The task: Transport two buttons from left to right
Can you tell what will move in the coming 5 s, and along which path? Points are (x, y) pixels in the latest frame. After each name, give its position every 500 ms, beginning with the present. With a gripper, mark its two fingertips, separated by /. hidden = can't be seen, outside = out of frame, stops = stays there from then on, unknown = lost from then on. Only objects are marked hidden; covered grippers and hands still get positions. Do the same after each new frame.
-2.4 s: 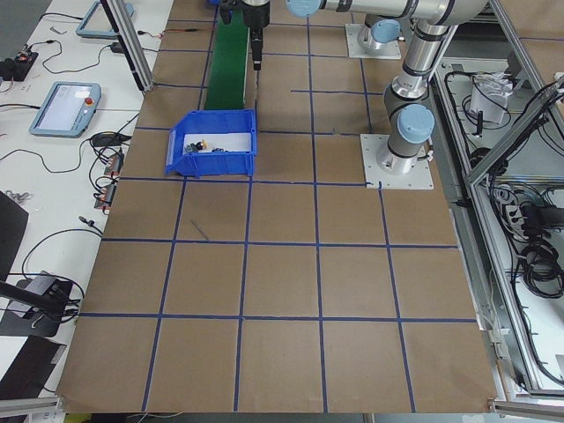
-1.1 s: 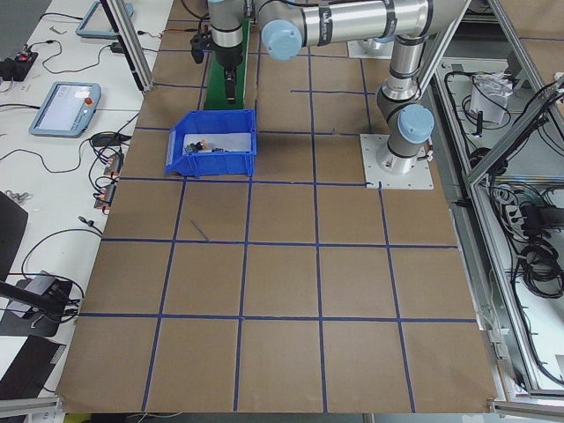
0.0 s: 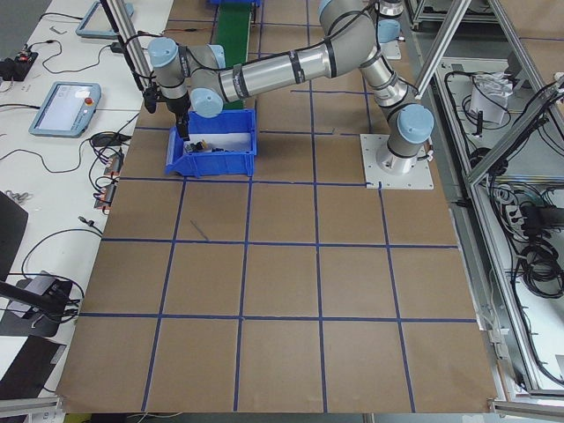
yellow push button: (196, 147) (196, 147) (196, 147) (196, 146) (197, 144) (197, 141) (205, 118) (213, 92) (221, 66) (222, 72) (223, 77)
robot's left gripper: (187, 140)/(187, 122) (187, 147)/(186, 128) (187, 152)/(186, 134) (191, 157)/(190, 139) (193, 155)/(193, 143) (193, 147)/(193, 139) (197, 123)/(197, 115) (210, 78)/(208, 71) (217, 71)/(216, 65) (219, 80)/(217, 74) (219, 85)/(217, 78)

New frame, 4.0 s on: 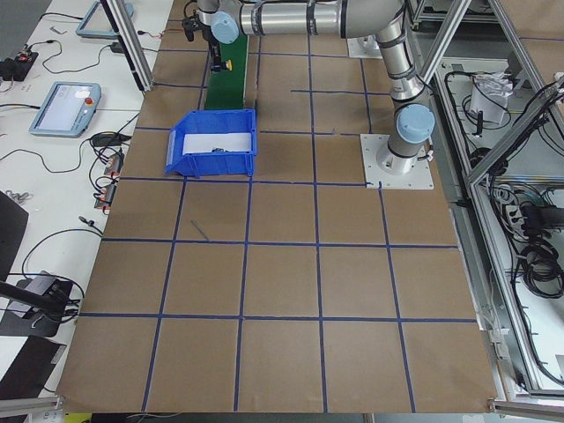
yellow push button: (221, 66) (222, 72) (223, 77) (223, 80) (223, 80) (223, 80) hidden hidden hidden hidden hidden
robot's left gripper: (217, 71)/(215, 64) (219, 80)/(217, 74) (219, 85)/(217, 78) (219, 86)/(216, 74) (211, 84)/(208, 69) (203, 92)/(203, 75) (203, 105)/(206, 88) (208, 125)/(211, 107) (210, 134)/(213, 118) (215, 140)/(217, 128) (217, 147)/(221, 135)

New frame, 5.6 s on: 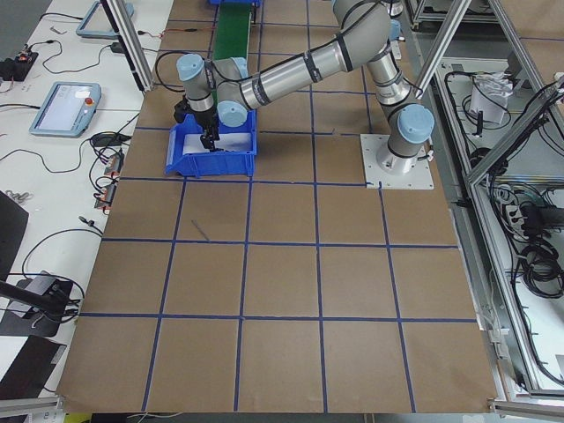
red push button: (221, 152) (221, 152) (222, 151) (222, 148) (223, 146) (225, 120) (228, 94) (226, 84) (224, 79) (219, 85) (213, 90)
robot's left gripper: (214, 153)/(217, 141) (214, 155)/(218, 144) (216, 157)/(219, 146) (217, 155)/(218, 148) (215, 148)/(216, 143) (216, 131)/(217, 125) (219, 99)/(220, 93) (220, 80)/(220, 74) (215, 82)/(215, 76) (213, 89)/(213, 83) (212, 95)/(212, 81)
robot's right gripper: (265, 0)/outside (266, 3)/outside (258, 14)/(258, 3) (244, 28)/(245, 17) (226, 37)/(231, 27) (217, 50)/(221, 39) (215, 61)/(218, 49) (217, 61)/(217, 54) (217, 54)/(217, 54) (218, 54)/(217, 48) (226, 54)/(220, 42)

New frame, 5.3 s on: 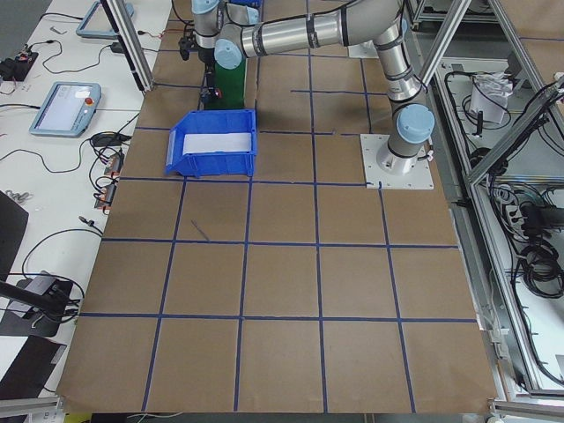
yellow push button: hidden (227, 45) (228, 41) (229, 34) hidden hidden hidden hidden hidden hidden hidden
red push button: (211, 93) (211, 93) (212, 91) (212, 89) (212, 87) (213, 85) (213, 83) (213, 82) (213, 80) stops
robot's left gripper: (212, 92)/(212, 75) (220, 80)/(219, 64) (235, 70)/(235, 53) (252, 66)/(250, 49) (253, 72)/(251, 55) stops
robot's right gripper: (230, 54)/(222, 43) (231, 52)/(222, 42) (230, 52)/(224, 45) (228, 44)/(224, 40) (222, 4)/outside outside outside outside outside outside outside

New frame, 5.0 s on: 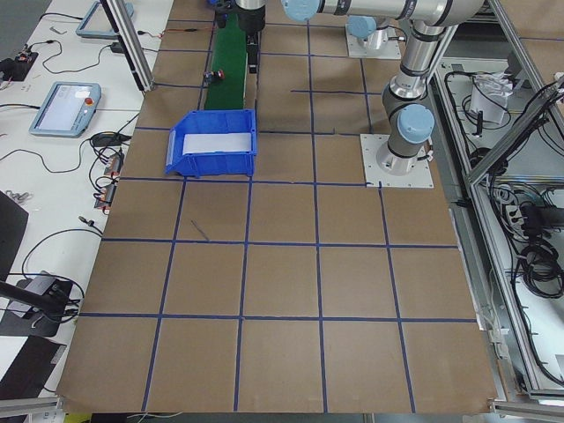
red push button: (214, 76) (214, 74) (215, 72) (215, 70) (215, 68) (215, 67) (216, 65) (216, 63) (216, 61) stops
robot's right gripper: outside outside outside outside outside outside outside outside outside (223, 0)/outside (221, 18)/(212, 9)

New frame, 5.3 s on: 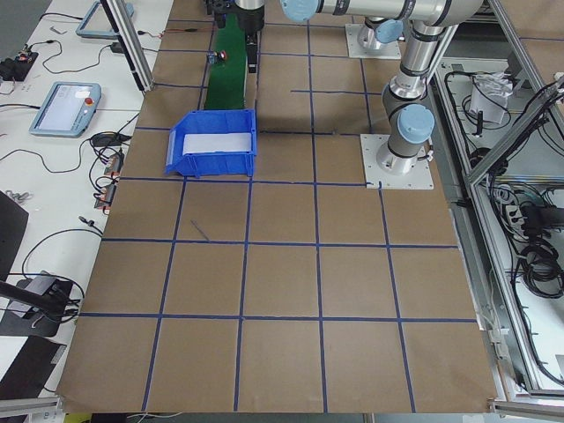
robot's right gripper: (218, 26)/(211, 16) (215, 36)/(208, 25) (214, 43)/(210, 32) (213, 53)/(208, 42) (213, 57)/(209, 48) (210, 50)/(208, 46) (209, 24)/(206, 20) outside outside outside outside

